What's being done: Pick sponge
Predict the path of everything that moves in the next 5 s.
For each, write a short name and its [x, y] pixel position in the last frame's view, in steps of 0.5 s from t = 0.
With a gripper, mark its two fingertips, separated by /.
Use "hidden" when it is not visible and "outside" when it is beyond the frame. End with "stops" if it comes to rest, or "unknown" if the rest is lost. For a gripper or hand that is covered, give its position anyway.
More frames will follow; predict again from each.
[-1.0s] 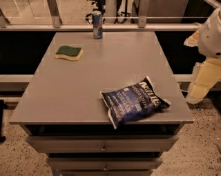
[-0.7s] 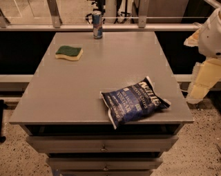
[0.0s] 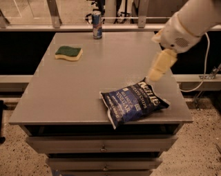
green and yellow sponge: [69, 53] [69, 53] [69, 53] [69, 53] [69, 53] [69, 53] [69, 53] [69, 53] [69, 53] [71, 52] [76, 45]
robot gripper with yellow fingers: [150, 81]/[153, 40] [133, 76]/[139, 37] [120, 72]/[128, 36] [109, 68]/[120, 36] [95, 63]/[107, 35] [82, 59]/[95, 36] [75, 60]/[87, 38] [68, 61]/[79, 40] [67, 58]/[74, 48] [69, 57]/[75, 48] [75, 51]/[80, 41]

